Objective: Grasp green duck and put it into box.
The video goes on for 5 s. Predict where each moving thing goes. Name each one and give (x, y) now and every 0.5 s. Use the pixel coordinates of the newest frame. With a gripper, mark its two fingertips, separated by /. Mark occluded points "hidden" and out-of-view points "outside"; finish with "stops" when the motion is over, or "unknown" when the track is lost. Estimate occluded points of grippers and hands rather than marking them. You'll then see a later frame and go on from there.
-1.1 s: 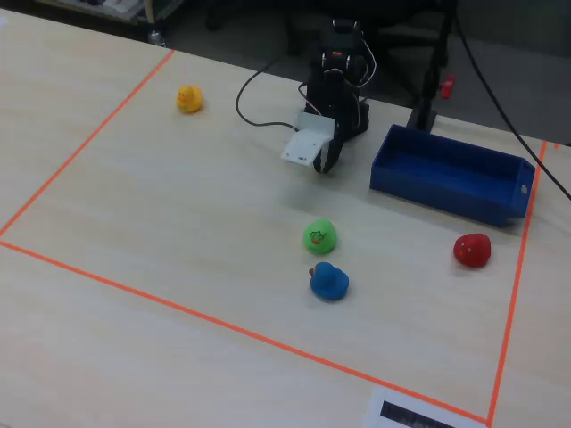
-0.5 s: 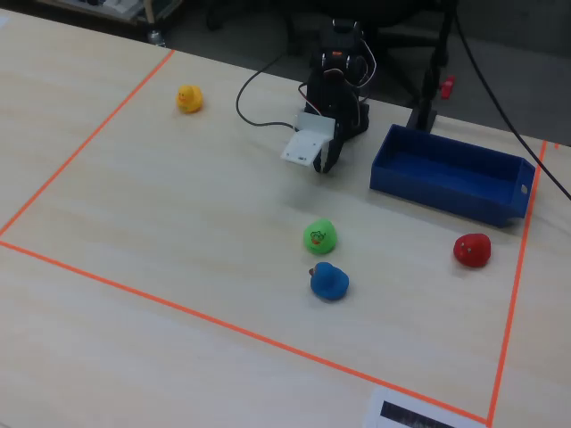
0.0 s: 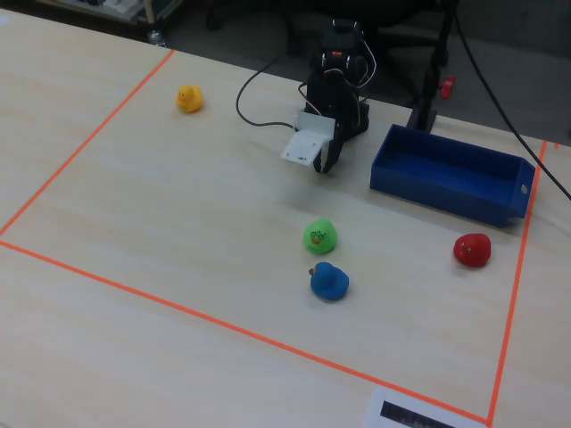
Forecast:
gripper: (321, 174)/(321, 174) (321, 174)/(321, 174) (321, 174)/(321, 174) (321, 174)/(321, 174) (321, 174)/(322, 174) (322, 174)/(322, 174) (301, 171)/(322, 179) (293, 202)/(315, 211) (321, 221)/(344, 230) (303, 227)/(325, 237) (307, 236)/(327, 246)

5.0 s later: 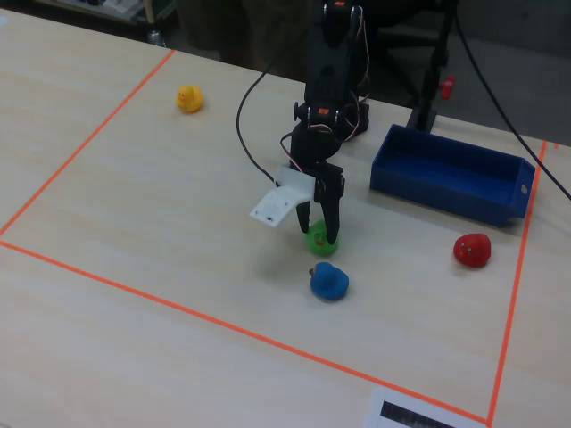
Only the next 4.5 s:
green rubber duck: (322, 238) (322, 222) (414, 169) hidden (428, 157) (441, 164) (453, 171) (463, 177) stops
gripper: (307, 236)/(327, 246) (311, 230)/(316, 233) (402, 180)/(410, 182) (431, 167)/(439, 168) (425, 166)/(436, 167) (423, 166)/(453, 167) (312, 168)/(328, 169) (282, 143)/(282, 143) (298, 178)/(298, 178) (311, 172)/(313, 172)

